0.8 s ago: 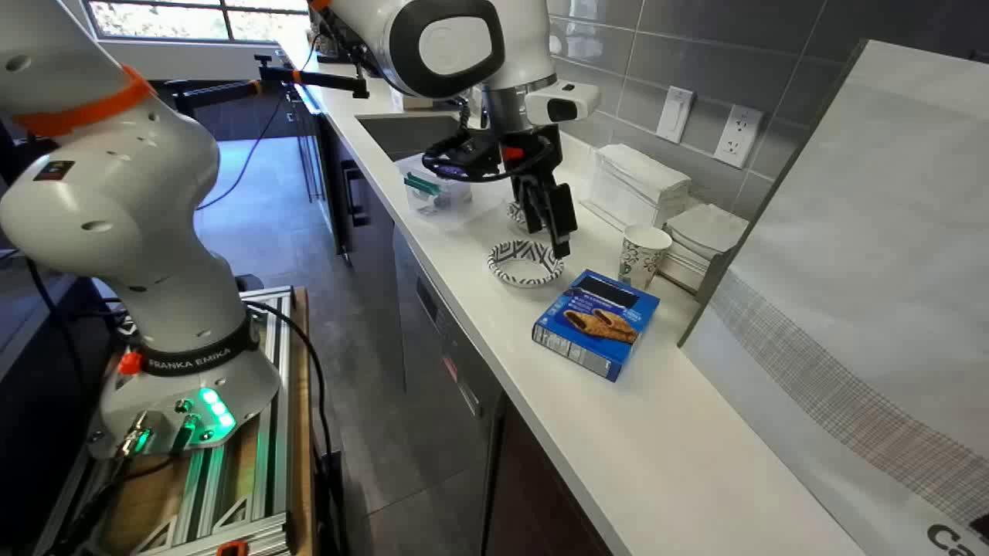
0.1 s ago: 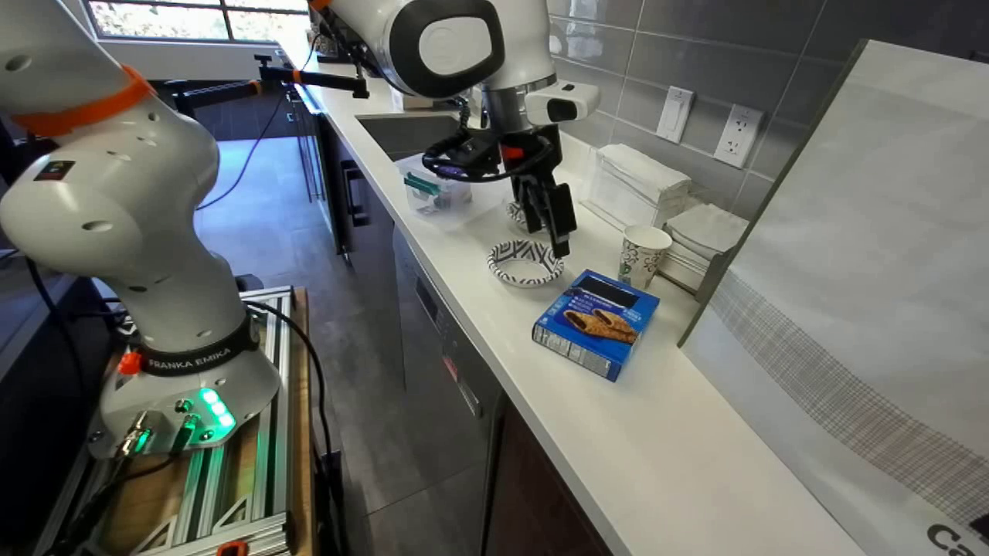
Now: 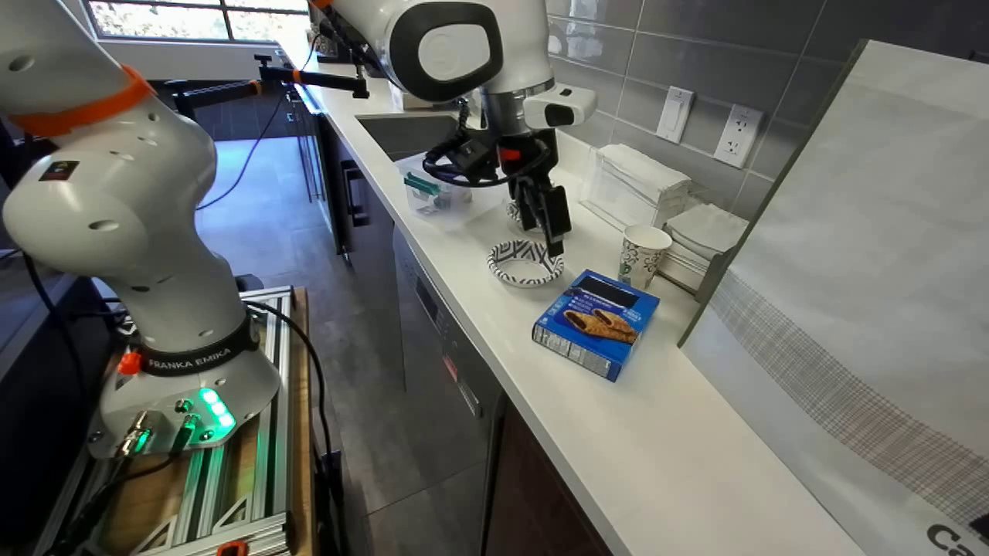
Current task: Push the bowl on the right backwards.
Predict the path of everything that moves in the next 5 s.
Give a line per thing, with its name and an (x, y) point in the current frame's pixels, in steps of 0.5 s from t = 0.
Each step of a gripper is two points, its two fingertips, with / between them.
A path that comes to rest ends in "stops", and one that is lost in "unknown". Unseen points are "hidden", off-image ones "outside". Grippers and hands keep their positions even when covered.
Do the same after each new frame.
black-and-white patterned bowl: (525, 263) (525, 263) (525, 263) (528, 263) (531, 263) (538, 261) (549, 258) (561, 254) (580, 249) (591, 244) (594, 241)
gripper: (556, 254)/(531, 230) (510, 256)/(486, 226) (481, 278)/(457, 245) (481, 289)/(453, 260) (510, 293)/(479, 271) (526, 290)/(497, 268) (534, 283)/(503, 264) (554, 281)/(521, 264) (573, 274)/(540, 257) (585, 268)/(551, 253) (596, 266)/(562, 252)

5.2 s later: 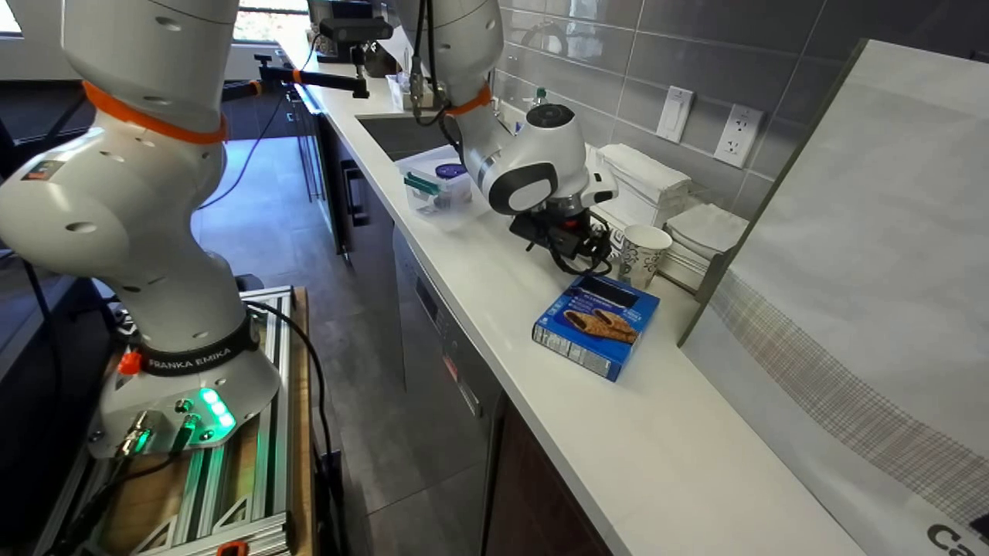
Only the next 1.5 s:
gripper: (595, 263)/(561, 249) (579, 263)/(546, 246) (543, 246)/(514, 225) (500, 201)/(480, 188)

